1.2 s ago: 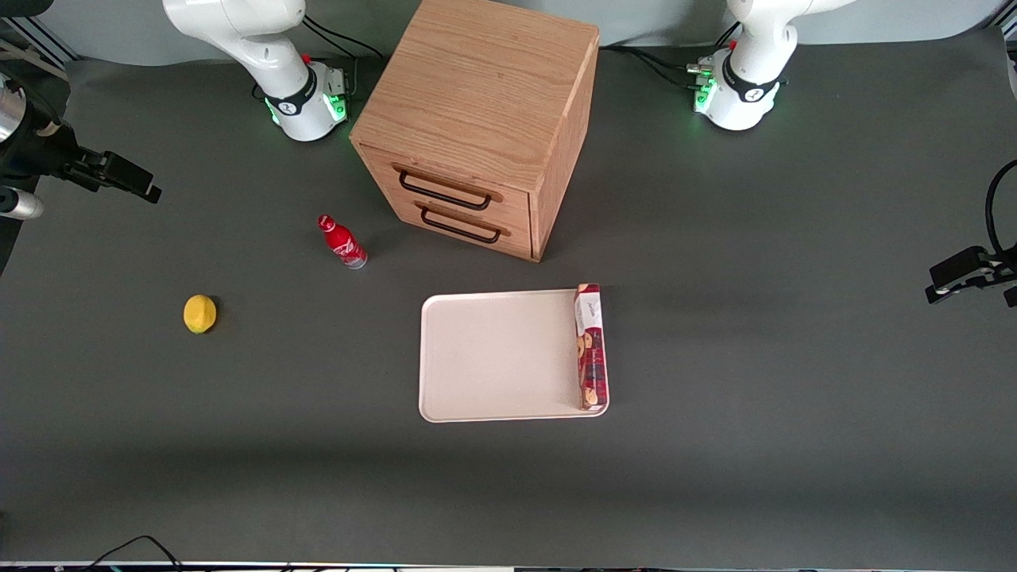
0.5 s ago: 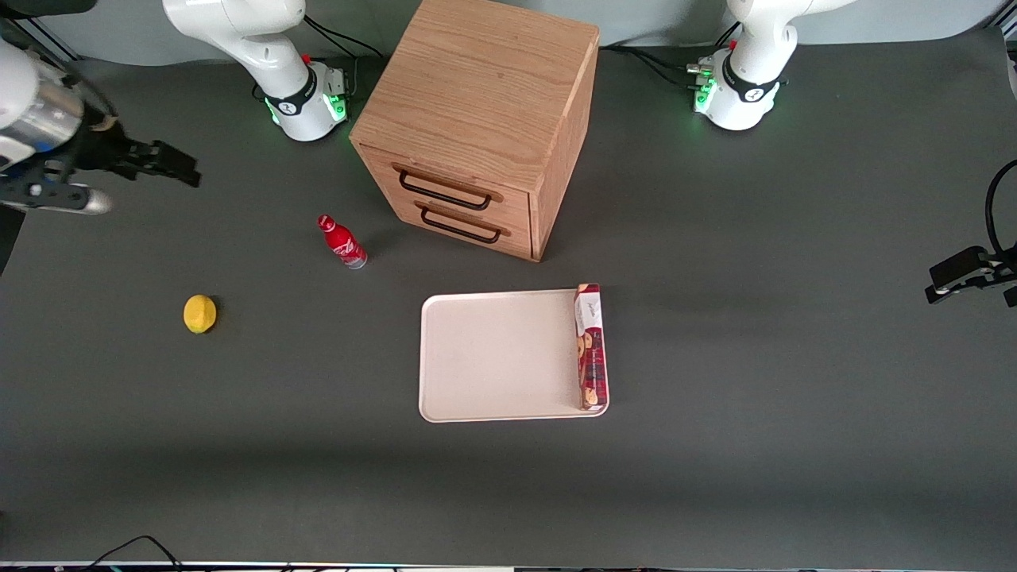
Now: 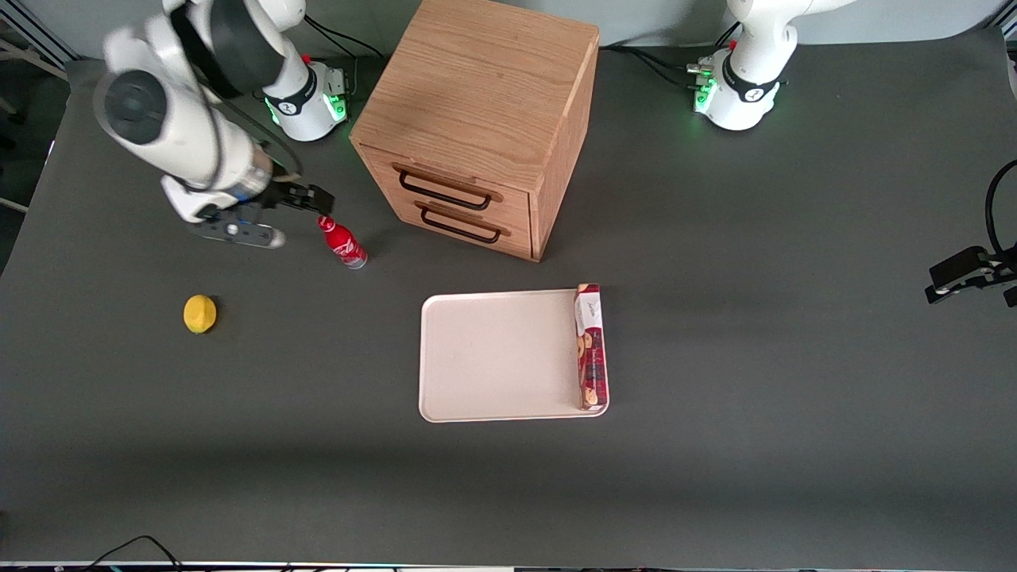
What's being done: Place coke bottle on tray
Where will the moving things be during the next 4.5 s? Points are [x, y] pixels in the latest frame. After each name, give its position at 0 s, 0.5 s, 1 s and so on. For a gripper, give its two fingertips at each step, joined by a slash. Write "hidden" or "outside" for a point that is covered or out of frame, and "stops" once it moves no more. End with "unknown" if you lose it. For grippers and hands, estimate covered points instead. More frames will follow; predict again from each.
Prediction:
red coke bottle: [342, 241] [342, 241] [342, 241] [319, 241] [282, 249] [334, 294] [426, 346] [443, 369] stops
gripper: [277, 203]/[326, 211] [308, 226]/[349, 234] [323, 226]/[348, 231] [318, 225]/[333, 227] [234, 217]/[252, 218] [321, 283]/[339, 286] [415, 336]/[431, 342] [425, 353]/[443, 360] [365, 334]/[415, 351] [174, 208]/[237, 221]

